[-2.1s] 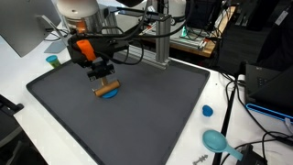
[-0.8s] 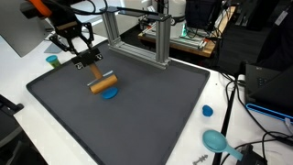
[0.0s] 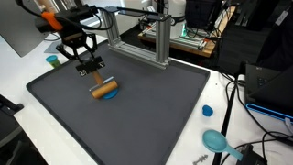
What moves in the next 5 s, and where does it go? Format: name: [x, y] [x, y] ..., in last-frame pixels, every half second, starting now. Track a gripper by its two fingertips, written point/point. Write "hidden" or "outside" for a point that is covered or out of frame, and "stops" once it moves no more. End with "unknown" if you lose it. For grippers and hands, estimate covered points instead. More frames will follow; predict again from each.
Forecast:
wooden roller with black grip: [99, 80] [101, 82] [102, 82] [103, 82] [103, 82] [104, 83] [105, 83] [107, 83] [114, 83] [90, 61] [90, 31]
gripper: [95, 62]/[85, 66] [98, 64]/[88, 69] [99, 65]/[89, 70] [99, 65]/[89, 70] [100, 65]/[90, 71] [100, 66]/[91, 71] [101, 66]/[92, 72] [102, 66]/[94, 72] [108, 66]/[101, 73] [79, 37]/[64, 40] outside

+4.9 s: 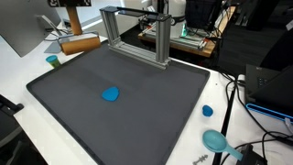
wooden roller with black grip: [76, 28] [126, 39] [130, 42] [116, 35] [105, 29] [123, 35] [132, 36] [137, 32] [141, 27] [146, 22] [149, 22]
gripper: outside [128, 15]/[114, 19] [130, 19]/[118, 24] [110, 1]/[101, 7] [97, 6]/[92, 11] [115, 15]/[116, 20] [127, 16]/[129, 20] [127, 6]/[131, 10] outside/[140, 1] [137, 5]/[144, 6] [138, 5]/[148, 6]

